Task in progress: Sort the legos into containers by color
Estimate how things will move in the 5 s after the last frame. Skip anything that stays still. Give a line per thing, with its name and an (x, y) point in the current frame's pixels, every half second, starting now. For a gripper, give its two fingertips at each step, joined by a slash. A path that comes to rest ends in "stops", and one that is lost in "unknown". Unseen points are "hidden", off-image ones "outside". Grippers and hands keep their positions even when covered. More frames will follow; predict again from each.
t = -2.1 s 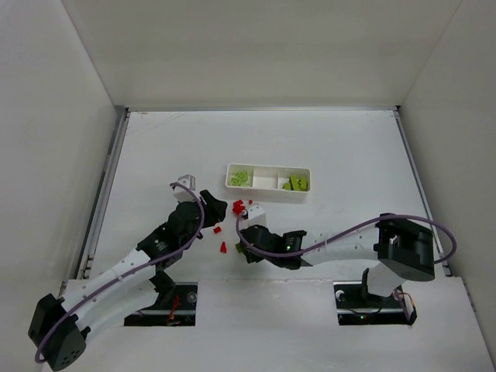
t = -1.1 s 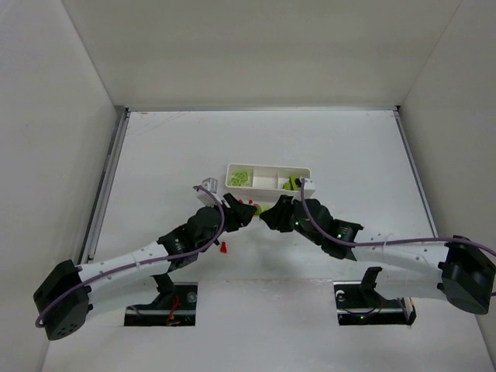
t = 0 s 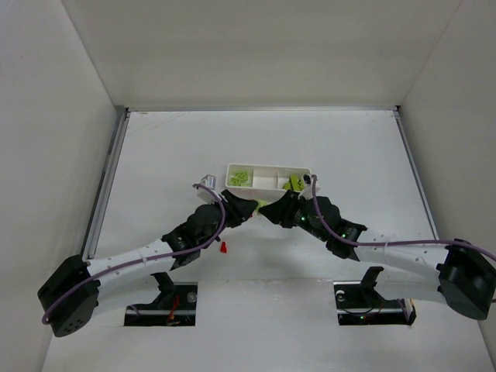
lime green lego brick: (257, 206) (252, 204) (235, 199) (223, 199) (233, 199) (261, 192) (289, 182) (302, 177) stops
pale green lego brick: (263, 206) (265, 202) (262, 186) (245, 174) stops
robot's left gripper: (250, 204)/(256, 202) (249, 203)/(254, 200) (224, 196)/(228, 193) (216, 199)/(221, 197) (218, 200)/(223, 198) (255, 189)/(261, 188) (292, 172)/(298, 171) (288, 173)/(303, 172) (236, 199)/(247, 198) (220, 238)/(233, 240) (219, 246)/(230, 248)
robot's right gripper: (260, 209)/(265, 210) (263, 206)/(268, 207) (255, 183)/(260, 185) (242, 174)/(249, 175) (241, 170)/(250, 173) (303, 173)/(304, 173) (319, 184)/(324, 187) (316, 186)/(321, 188) (269, 207)/(274, 206) (257, 218)/(265, 215) (252, 219)/(261, 216)

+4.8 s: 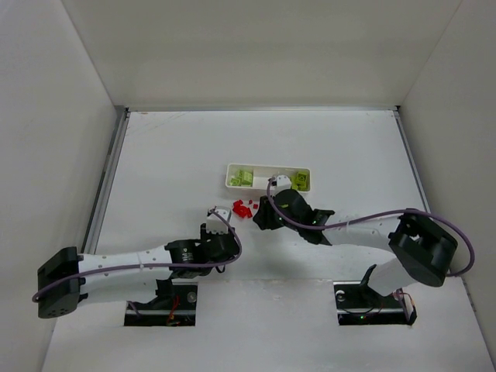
red wedge lego: hidden hidden hidden (217, 225) (212, 214) (207, 209) (212, 207) (217, 204) (230, 196) hidden (272, 180)
large curved red lego: (240, 211) (240, 211) (239, 210) (237, 210) (234, 211) (230, 211) (237, 211) (259, 182) (266, 185) stops
robot's left gripper: (219, 242)/(232, 245) (222, 248)/(228, 249) (219, 239)/(224, 239) (216, 231)/(221, 231) (211, 219)/(217, 217) (206, 213)/(211, 211) (211, 211)/(216, 209) (216, 207)/(221, 206) (229, 200)/(234, 198) (257, 180)/(263, 179) (261, 174)/(273, 172)
robot's right gripper: (254, 218)/(262, 216) (248, 218)/(258, 215) (240, 217)/(250, 214) (235, 216)/(245, 212) (233, 215)/(247, 210) (232, 213)/(240, 210) (237, 217)/(245, 214) (260, 186)/(269, 185) (264, 178)/(277, 178) (288, 179)/(294, 180) (289, 185)/(295, 186)

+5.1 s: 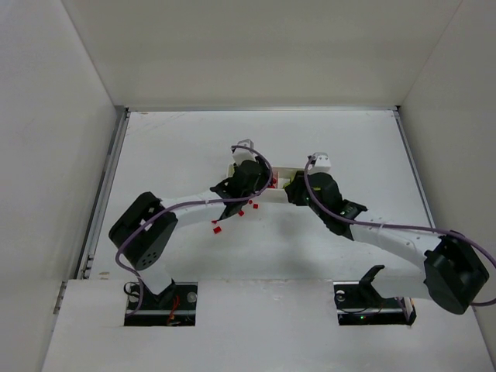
robot's left gripper: (260, 174)/(271, 172) (209, 209)/(220, 206) (209, 234)/(224, 232) (210, 233)/(221, 231) (212, 228)/(220, 226) (209, 223)/(217, 220) (195, 209)/(202, 205) (197, 208)/(204, 205) (220, 197)/(227, 194) (253, 175)/(260, 174) (259, 173)/(273, 170)
robot's right gripper: (286, 187)/(292, 187) (262, 203)/(269, 201) (247, 213)/(255, 210) (246, 215)/(254, 212) (244, 215)/(252, 213) (239, 217)/(249, 213) (234, 210)/(242, 207) (245, 207)/(248, 206) (263, 178)/(273, 177) (280, 173)/(288, 174) (288, 170)/(296, 172)

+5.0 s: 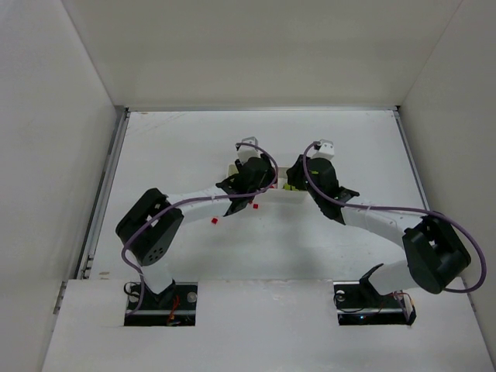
robot's left gripper: (259, 173)/(273, 170) (219, 194)/(231, 191) (206, 221)/(218, 218) (209, 222)/(220, 219) (209, 221)/(218, 218) (211, 220)/(217, 219) (211, 218)/(216, 217) (213, 218)/(217, 217) (215, 218)/(219, 217) (226, 207)/(231, 206) (253, 180)/(259, 180)
robot's right gripper: (288, 170)/(296, 172) (286, 173)/(294, 174) (281, 177)/(286, 178) (259, 198)/(265, 198) (254, 206)/(263, 205) (252, 207)/(261, 206) (253, 206)/(260, 205) (255, 204)/(258, 204) (260, 195)/(264, 195) (267, 176)/(277, 176) (295, 178)/(300, 179)

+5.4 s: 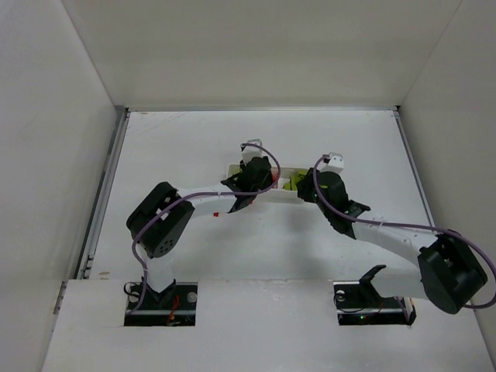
long red lego: (216, 211) hidden hidden hidden hidden hidden (219, 206) (226, 200) (233, 195) hidden hidden
tiny red lego stud: (250, 202) (250, 202) (250, 202) hidden hidden hidden hidden hidden hidden (270, 176) hidden
robot's left gripper: (261, 176)/(271, 175) (227, 185)/(241, 183) (205, 214)/(219, 211) (209, 211)/(218, 209) (213, 205)/(218, 204) (214, 205)/(218, 204) (214, 207)/(219, 206) (223, 203)/(227, 202) (238, 191)/(243, 190) (261, 175)/(267, 174) (251, 178)/(260, 178)
robot's right gripper: (298, 183)/(304, 184) (282, 189)/(288, 189) (258, 206)/(264, 205) (250, 207)/(257, 206) (247, 204)/(256, 203) (249, 201)/(256, 200) (249, 205)/(251, 204) (266, 173)/(269, 173) (268, 171)/(277, 171) (296, 178)/(304, 179) (294, 177)/(300, 178)

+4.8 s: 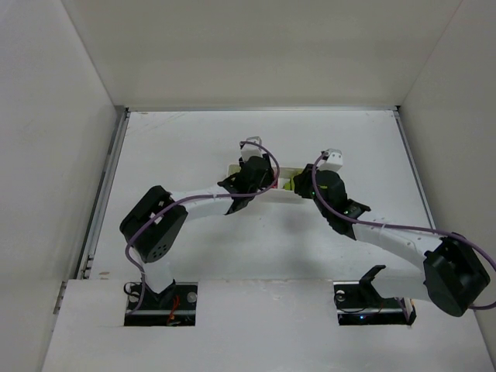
robot's left gripper: (262, 172)/(273, 171) (229, 198)/(237, 197) (225, 212)/(234, 211) (230, 206)/(239, 205) (232, 199)/(240, 197) (224, 202)/(231, 201) (213, 201)/(219, 199) (212, 205)/(217, 203) stops
robot's right gripper: (295, 177)/(303, 178) (286, 184)/(292, 185) (280, 186)/(286, 186) (273, 189)/(279, 189) (272, 189)/(279, 188) (256, 197)/(264, 195) (243, 203)/(253, 202) (238, 198)/(246, 198) (238, 198)/(241, 198) (238, 208)/(243, 208) (236, 198)/(239, 198)

